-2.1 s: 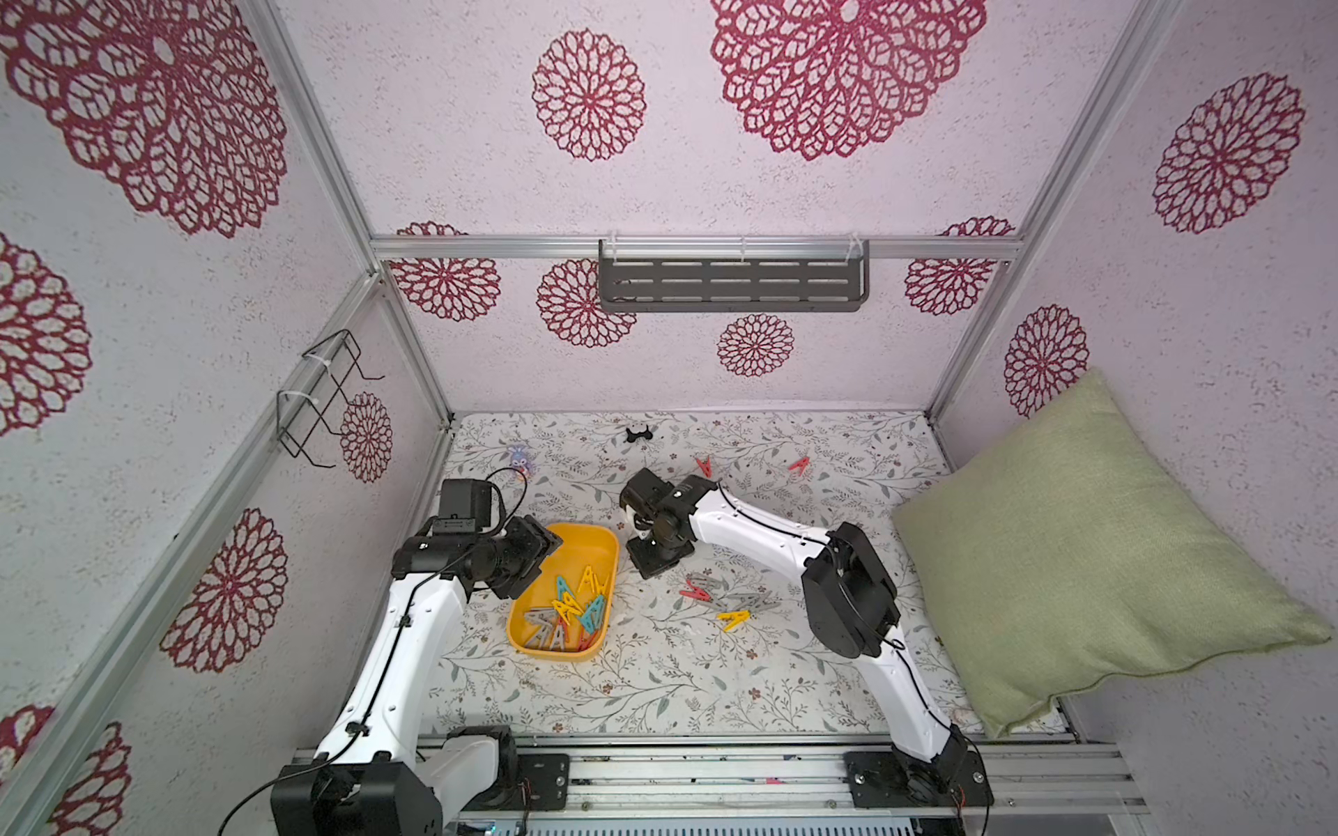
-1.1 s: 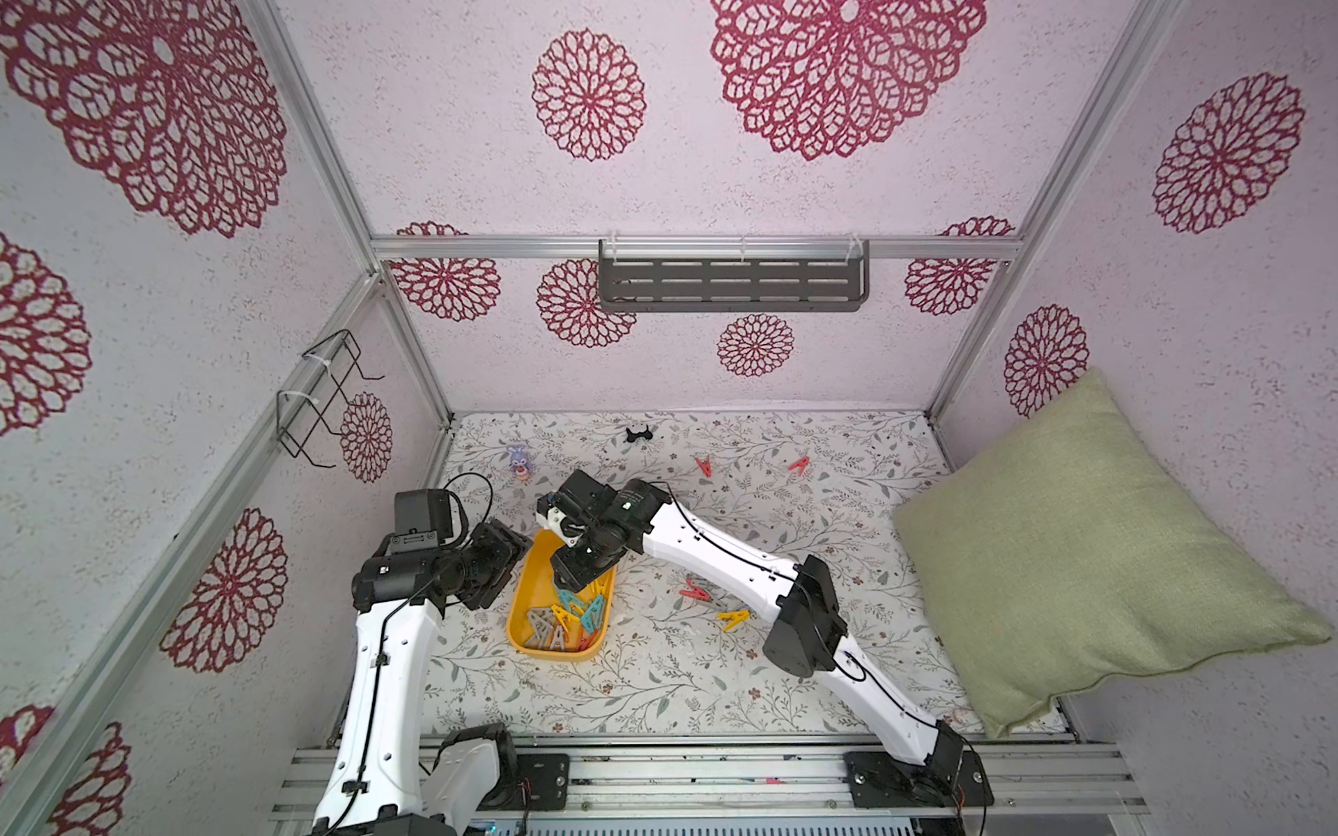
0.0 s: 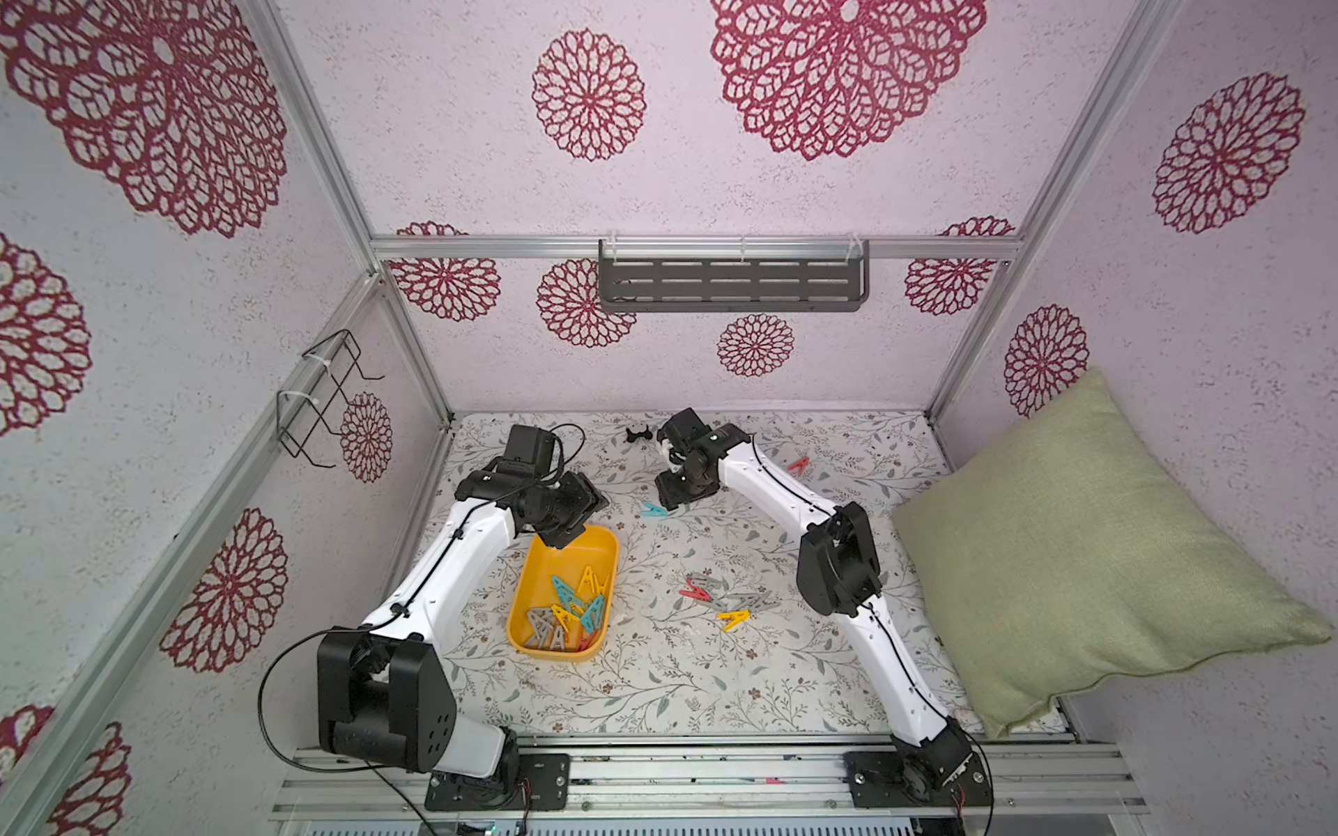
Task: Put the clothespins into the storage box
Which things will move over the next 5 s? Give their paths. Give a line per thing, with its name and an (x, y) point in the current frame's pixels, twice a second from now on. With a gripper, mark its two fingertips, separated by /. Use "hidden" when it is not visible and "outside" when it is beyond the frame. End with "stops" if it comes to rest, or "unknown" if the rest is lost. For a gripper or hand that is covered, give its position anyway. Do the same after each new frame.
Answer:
teal clothespin: (654, 510) (654, 510) (654, 510) (654, 510) hidden hidden (583, 600) stops
robot's left gripper: (584, 528)/(608, 502) (590, 516)/(614, 491) (591, 517)/(614, 494) (580, 518)/(604, 493) (524, 545)/(546, 516) (515, 585)/(537, 553) (547, 556)/(569, 526) (563, 521)/(583, 492) (565, 514)/(585, 486) (565, 518)/(586, 490) (563, 529)/(584, 500)
robot's right gripper: (663, 501)/(688, 492) (675, 505)/(697, 496) (671, 505)/(681, 501) (662, 509)/(664, 509) (587, 543)/(589, 541) (559, 577)/(579, 561) (611, 506)/(634, 495) (643, 497)/(666, 489) (639, 506)/(660, 498) (646, 504)/(658, 500) (652, 505)/(655, 504)

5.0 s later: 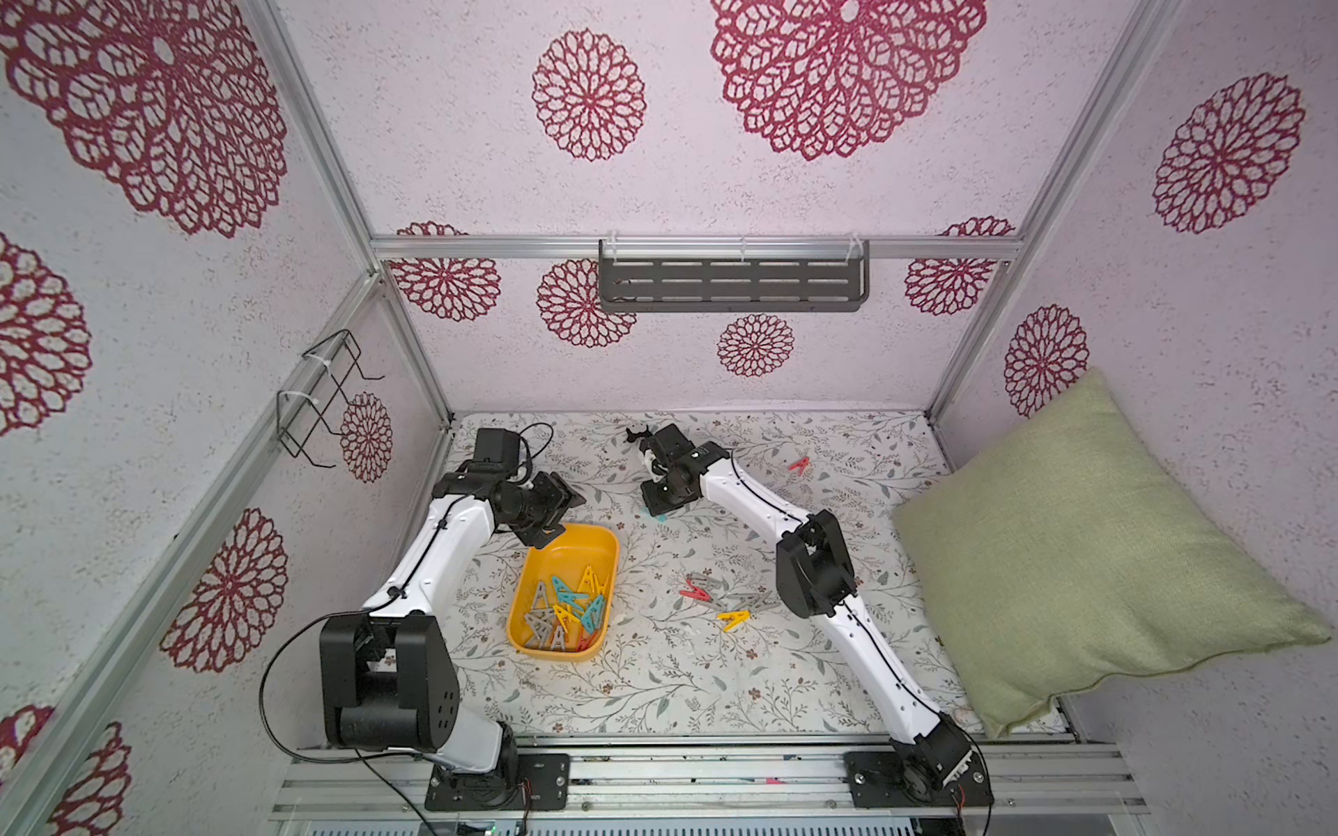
teal clothespin: (659, 514) (608, 516) (553, 593) (541, 612) stops
robot's left gripper: (564, 528)/(584, 500) (544, 522)/(565, 493) (507, 561)/(529, 528) (533, 571)/(557, 540) (575, 561)/(601, 533) (614, 566)/(641, 541) (620, 557)/(647, 533) (620, 557)/(647, 533) (619, 558)/(646, 534) (618, 558)/(645, 534) (573, 539)/(598, 512)
robot's right gripper: (652, 505)/(655, 504) (617, 496)/(619, 495) (543, 570)/(555, 562) (569, 551)/(587, 540) (660, 551)/(684, 540) (748, 579)/(767, 581) (765, 585)/(781, 591) (759, 584)/(773, 589) (760, 592)/(769, 596) (764, 593)/(766, 594) (693, 530)/(695, 530)

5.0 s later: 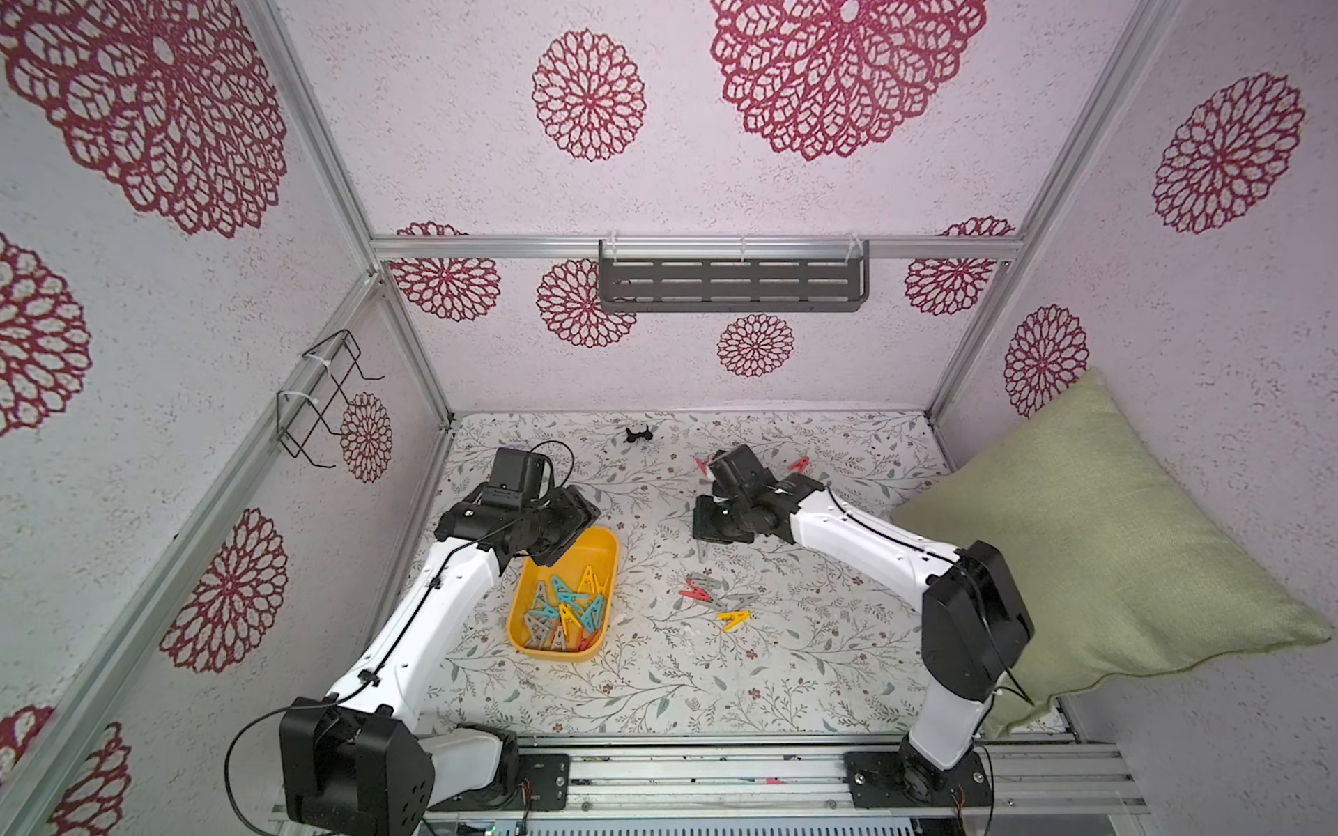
yellow clothespin: (734, 617) (734, 617) (734, 617) (734, 617) (734, 617) (734, 620) hidden hidden hidden hidden (594, 581)
robot's left gripper: (573, 539)/(598, 512) (517, 571)/(541, 538) (525, 576)/(549, 543) (598, 566)/(625, 541) (638, 559)/(667, 538) (636, 565)/(664, 544) (633, 566)/(662, 544) (633, 566)/(661, 544) (626, 561)/(654, 538) (543, 543)/(567, 513) (523, 573)/(547, 540)
robot's right gripper: (693, 530)/(695, 530) (562, 563)/(568, 562) (572, 557)/(591, 551) (689, 561)/(710, 561) (732, 615)/(754, 620) (723, 620)/(743, 625) (719, 626)/(737, 627) (741, 632)/(748, 632) (741, 608)/(743, 608) (627, 575)/(629, 575) (580, 573)/(595, 564)

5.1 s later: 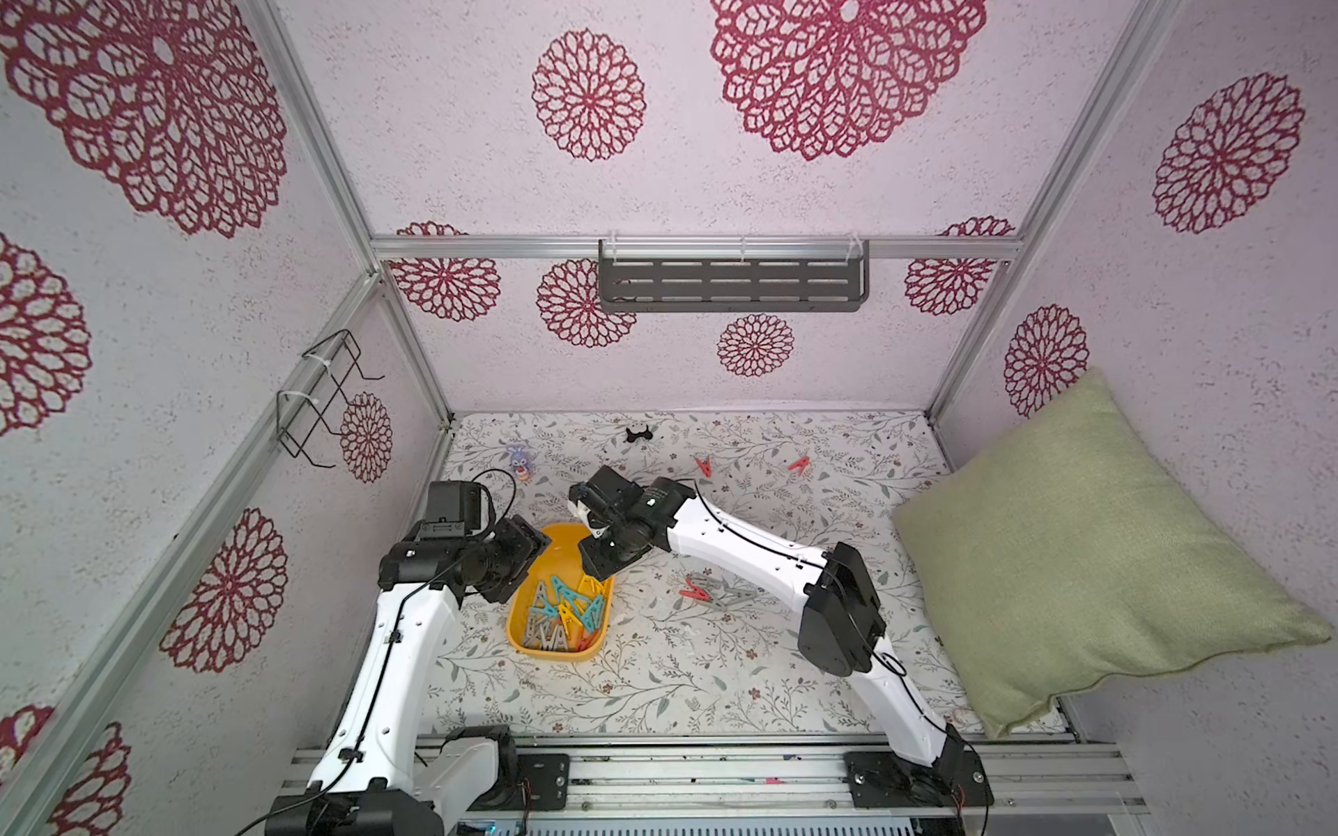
gray clothespin: (732, 600) (732, 600) (732, 600) (732, 600) hidden hidden hidden (556, 623) stops
robot's left gripper: (526, 573)/(550, 540) (581, 566)/(607, 539) (604, 559)/(630, 533) (609, 557)/(635, 532) (613, 554)/(639, 528) (597, 538)/(623, 513) (531, 558)/(556, 527) (535, 575)/(559, 543) (574, 563)/(600, 535) (592, 555)/(618, 527) (593, 554)/(618, 526)
robot's right gripper: (587, 569)/(604, 559) (682, 563)/(707, 556) (724, 596)/(751, 586) (726, 596)/(749, 585) (739, 592)/(743, 590) (703, 532)/(705, 532) (582, 539)/(584, 538) (579, 550)/(596, 544) (670, 553)/(696, 543) (717, 625)/(744, 611) (707, 615)/(725, 604)

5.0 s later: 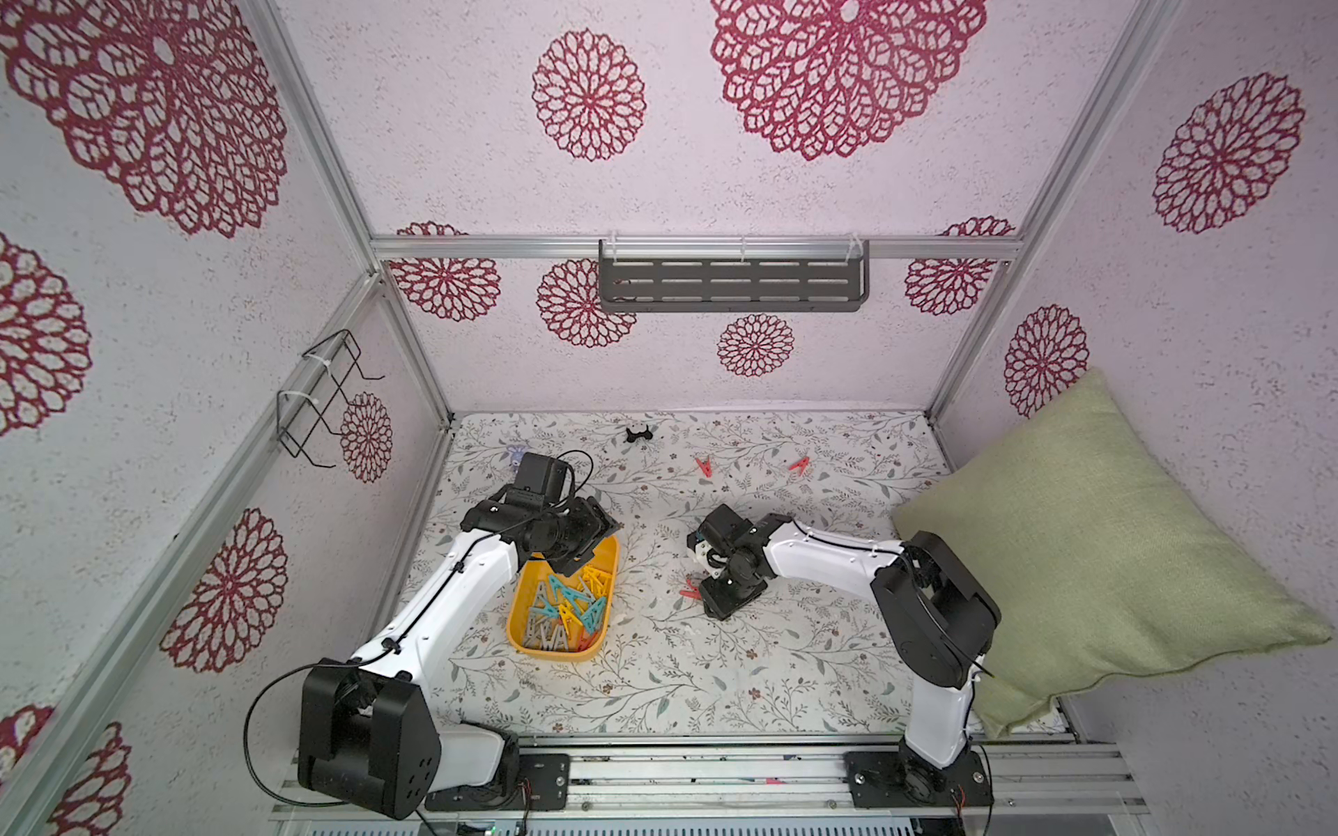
gray clothespin: (705, 581) (705, 581) hidden (705, 581) (705, 581) (705, 581) hidden hidden hidden hidden (560, 560)
robot's left gripper: (593, 554)/(618, 526) (593, 553)/(619, 526) (573, 547)/(599, 519) (527, 584)/(552, 550) (533, 586)/(557, 551) (568, 573)/(593, 542) (582, 558)/(607, 528) (582, 557)/(607, 527) (582, 556)/(607, 527) (577, 556)/(603, 526) (533, 558)/(559, 525)
robot's right gripper: (707, 615)/(725, 604) (715, 625)/(722, 620) (683, 605)/(689, 600) (575, 578)/(586, 571) (579, 576)/(605, 560) (674, 583)/(702, 570) (693, 614)/(720, 601) (681, 602)/(705, 590) (687, 603)/(703, 593) (685, 593)/(696, 586) (616, 552)/(628, 544)

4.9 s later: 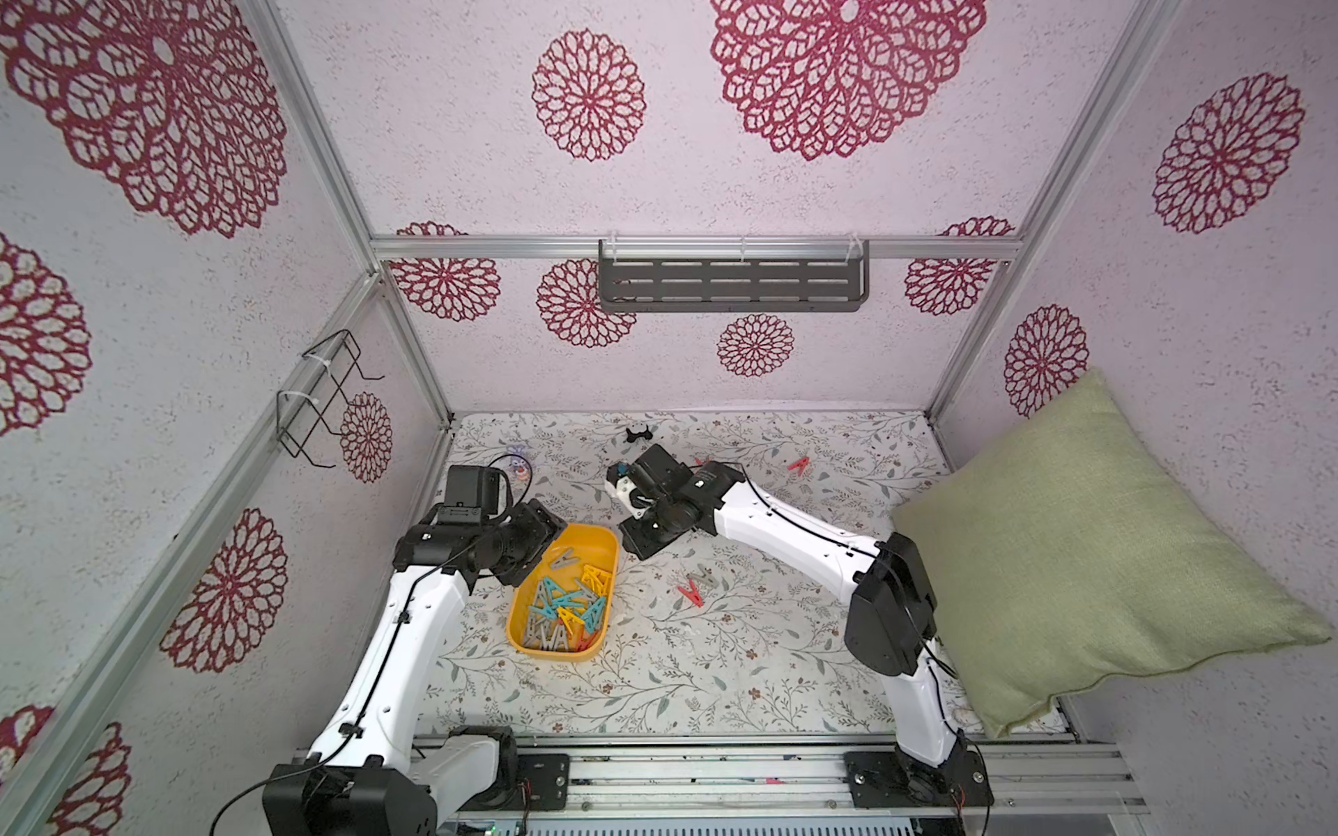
red clothespin: (690, 591) hidden hidden hidden (626, 554) (568, 591) stops
robot's left gripper: (540, 557)/(565, 524) (538, 570)/(562, 536) (560, 570)/(585, 537) (558, 568)/(584, 536) (537, 560)/(562, 526) (525, 570)/(550, 534) (569, 568)/(595, 536) (611, 551)/(637, 523) (613, 544)/(640, 516) (594, 542)/(620, 514) (540, 534)/(565, 502)
robot's right gripper: (625, 548)/(635, 542) (680, 605)/(702, 592) (689, 609)/(705, 600) (690, 601)/(697, 596) (626, 558)/(633, 554) (569, 585)/(588, 570) (647, 577)/(674, 559) (711, 599)/(740, 584) (705, 585)/(719, 577) (695, 564)/(702, 560) (605, 544)/(612, 540)

